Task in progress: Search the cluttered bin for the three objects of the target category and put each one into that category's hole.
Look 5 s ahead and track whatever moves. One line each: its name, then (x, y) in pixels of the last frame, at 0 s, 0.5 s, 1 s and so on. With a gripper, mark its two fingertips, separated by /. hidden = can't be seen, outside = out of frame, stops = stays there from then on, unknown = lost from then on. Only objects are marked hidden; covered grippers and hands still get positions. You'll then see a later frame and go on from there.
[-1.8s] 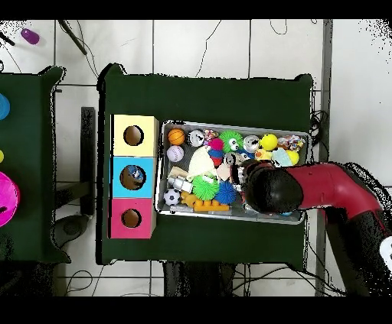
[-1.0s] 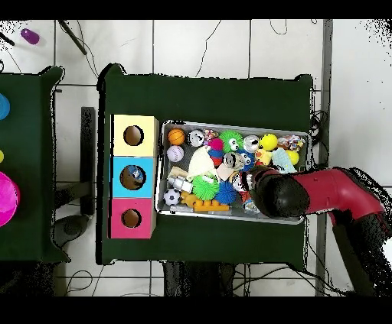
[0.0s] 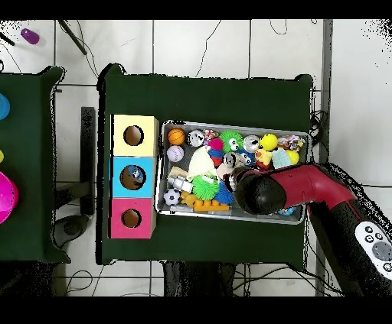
pink plastic bucket: (0, 197) (0, 184) (0, 190) (0, 193) (0, 194) (0, 193) (0, 177) (8, 171) stops
gripper: (232, 174)/(243, 169) (233, 175)/(245, 170) (237, 176)/(249, 171) (237, 176)/(249, 171) (238, 176)/(250, 171) (239, 176)/(250, 171) (247, 174)/(247, 174) (246, 174)/(247, 174) (241, 176)/(253, 171) (245, 175)/(256, 169) (245, 169)/(256, 163)

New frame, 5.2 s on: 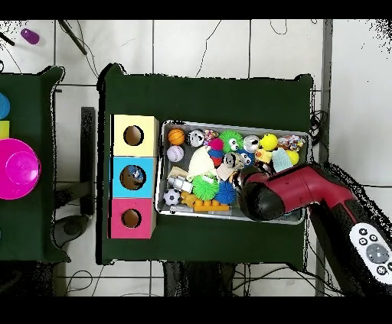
gripper: (243, 169)/(254, 162) (240, 171)/(251, 165) (247, 178)/(258, 172) (250, 181)/(261, 175) (252, 185)/(263, 179) (253, 188)/(264, 182) (255, 190)/(266, 185) (250, 191)/(262, 187) (247, 195)/(259, 192) (249, 198)/(261, 194) (246, 198)/(257, 195)

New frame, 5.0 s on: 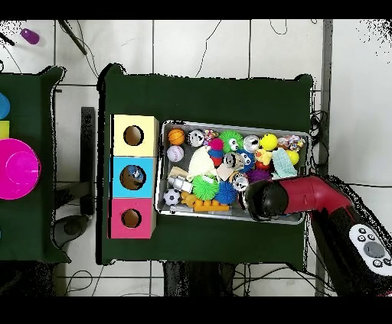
gripper: (246, 198)/(258, 195) (245, 197)/(256, 194) (246, 198)/(257, 195) (242, 201)/(252, 198) (247, 197)/(247, 197) (246, 198)/(246, 198) (248, 199)/(248, 199) (249, 200)/(249, 200) (242, 201)/(254, 198) (244, 202)/(255, 199) (246, 204)/(257, 200)

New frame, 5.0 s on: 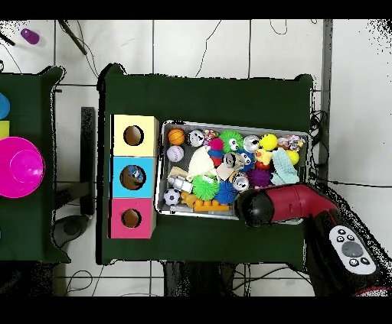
gripper: (246, 204)/(257, 200) (246, 200)/(257, 197) (249, 198)/(260, 195) (254, 194)/(254, 194) (254, 195)/(254, 195) (254, 198)/(254, 198) (249, 201)/(260, 198) (252, 203)/(263, 201) (253, 207)/(264, 204) (253, 211)/(265, 210) (253, 211)/(265, 211)

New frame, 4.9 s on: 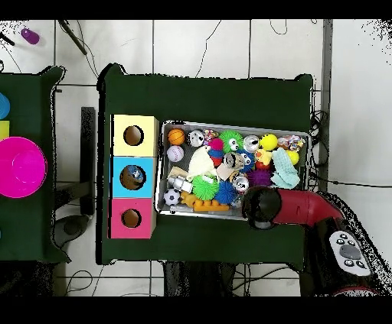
silver-topped drink can: (241, 182) (241, 182) (241, 182) (241, 182) (241, 182) (241, 182) (241, 182) (241, 182) (238, 179) (234, 178) (234, 178)
gripper: (253, 212)/(265, 211) (249, 208)/(261, 209) (245, 202)/(256, 203) (239, 201)/(250, 203) (229, 206)/(240, 208) (229, 207)/(240, 210) (236, 208)/(247, 210) (244, 205)/(255, 207) (243, 197)/(254, 198) (248, 194)/(248, 194) (249, 194)/(249, 194)

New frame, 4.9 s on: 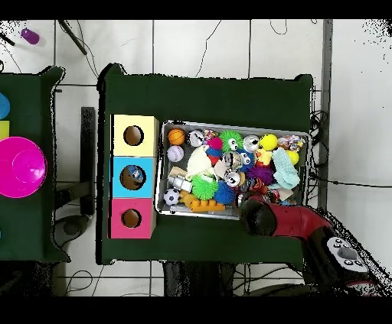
crushed silver can: (247, 191) (247, 187) (248, 182) (248, 176) (244, 170) (227, 169) (209, 178) (191, 185) (179, 190) (175, 196) (171, 199)
gripper: (249, 193)/(249, 193) (248, 192)/(248, 192) (248, 189)/(248, 189) (250, 181)/(250, 181) (249, 176)/(249, 176) (228, 177)/(228, 177) (216, 190)/(216, 190) (199, 196)/(199, 196) (182, 202)/(182, 202) (182, 206)/(182, 206) (177, 207)/(177, 207)

